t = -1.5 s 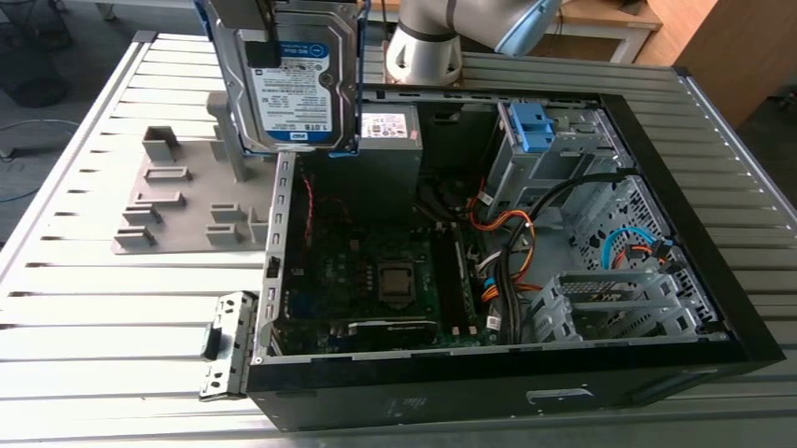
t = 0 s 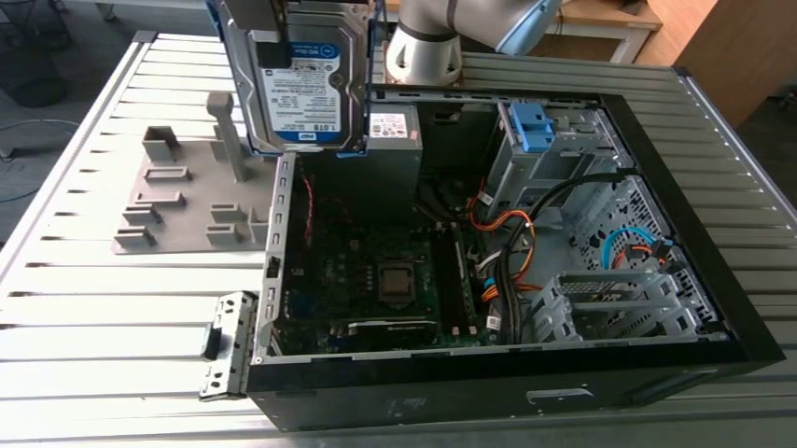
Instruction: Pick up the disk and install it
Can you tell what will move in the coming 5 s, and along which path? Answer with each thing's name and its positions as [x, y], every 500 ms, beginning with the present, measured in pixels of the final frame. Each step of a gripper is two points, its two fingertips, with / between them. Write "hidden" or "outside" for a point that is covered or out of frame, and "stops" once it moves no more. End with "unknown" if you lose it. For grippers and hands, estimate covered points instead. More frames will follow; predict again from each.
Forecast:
hard disk in blue caddy: [299, 76] [301, 76] [303, 76] [305, 76] [307, 76] [308, 76] [310, 76] [311, 76] stops
gripper: [279, 42]/[274, 63] [282, 42]/[277, 63] [284, 42]/[279, 63] [285, 42]/[280, 63] [287, 43]/[282, 63] [288, 43]/[284, 63] [290, 43]/[285, 63] [291, 43]/[287, 63] stops

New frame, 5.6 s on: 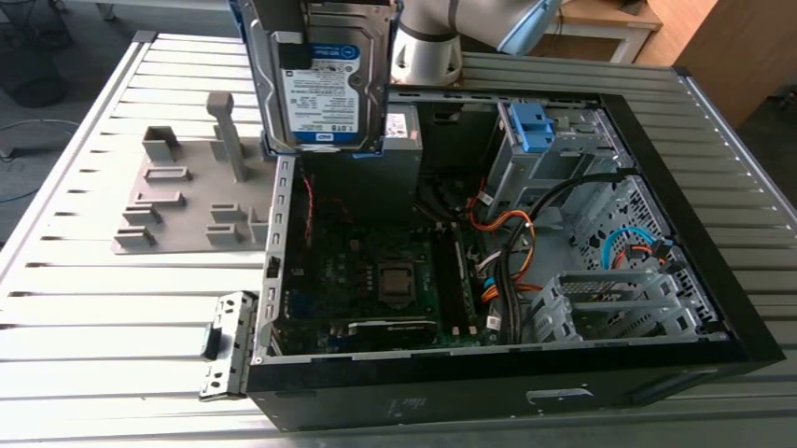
hard disk in blue caddy: [319, 76] [321, 76] [323, 76] [325, 76] [327, 76] [329, 76] [331, 77] [333, 77] stops
gripper: [299, 43]/[295, 64] [301, 43]/[297, 64] [303, 43]/[299, 64] [305, 44]/[301, 64] [307, 44]/[303, 64] [309, 44]/[305, 64] [310, 44]/[307, 64] [312, 44]/[309, 64] stops

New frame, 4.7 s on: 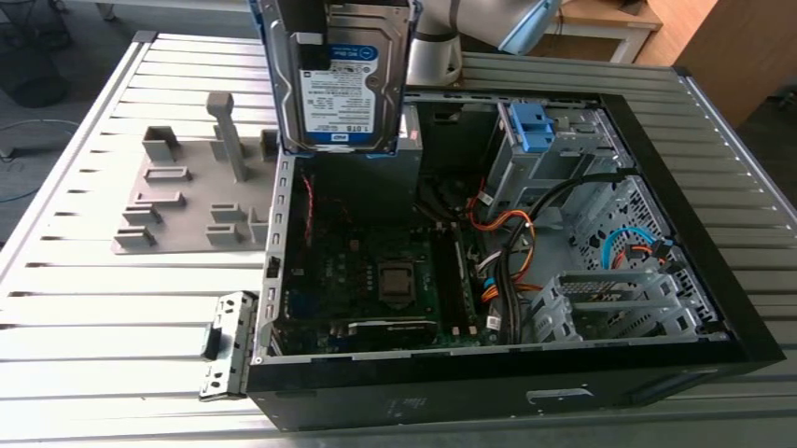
hard disk in blue caddy: [337, 77] [339, 77] [341, 77] [342, 77] [344, 77] [346, 77] [349, 77] [350, 77] [352, 77] stops
gripper: [317, 44]/[314, 65] [318, 44]/[315, 65] [320, 44]/[318, 65] [322, 44]/[319, 65] [324, 45]/[321, 65] [325, 45]/[323, 65] [327, 45]/[324, 65] [329, 45]/[326, 65] [331, 45]/[328, 65] stops

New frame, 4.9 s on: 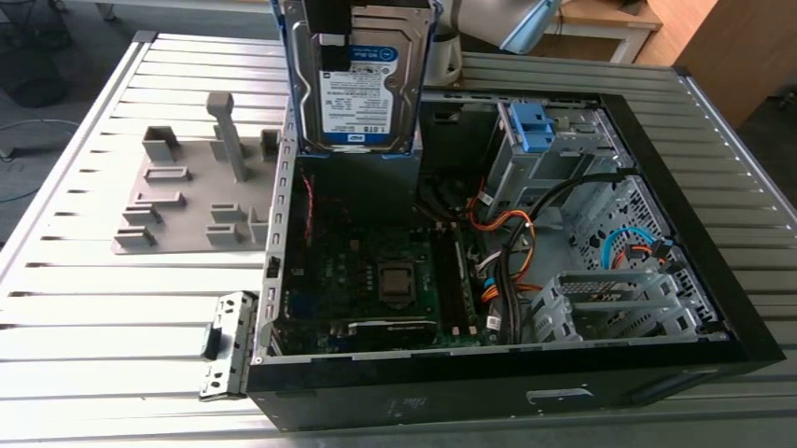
hard disk in blue caddy: [356, 77] [358, 77] [361, 77] [363, 77] [365, 78] [368, 78] [370, 78] [373, 78] [376, 78] [380, 78] [383, 78]
gripper: [336, 45]/[334, 66] [338, 45]/[336, 66] [340, 45]/[339, 66] [342, 46]/[341, 66] [344, 46]/[343, 66] [346, 46]/[344, 66] [347, 46]/[346, 66] [349, 46]/[348, 66] [351, 46]/[350, 66] [355, 46]/[354, 67] [361, 47]/[361, 67]

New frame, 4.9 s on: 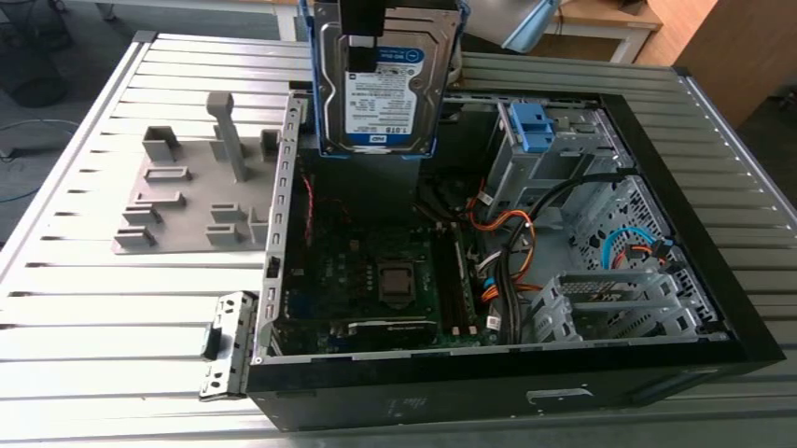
hard disk in blue caddy: [382, 78] [385, 79] [388, 79] [391, 79] [394, 80] [397, 80] [400, 80] [403, 80] [406, 80] stops
gripper: [360, 47]/[359, 67] [365, 47]/[365, 67] [368, 47]/[368, 67] [371, 47]/[371, 68] [373, 47]/[373, 68] [375, 47]/[375, 68] [378, 48]/[378, 68] [381, 48]/[381, 68] [384, 48]/[385, 68] [388, 48]/[388, 68] [391, 48]/[391, 69]

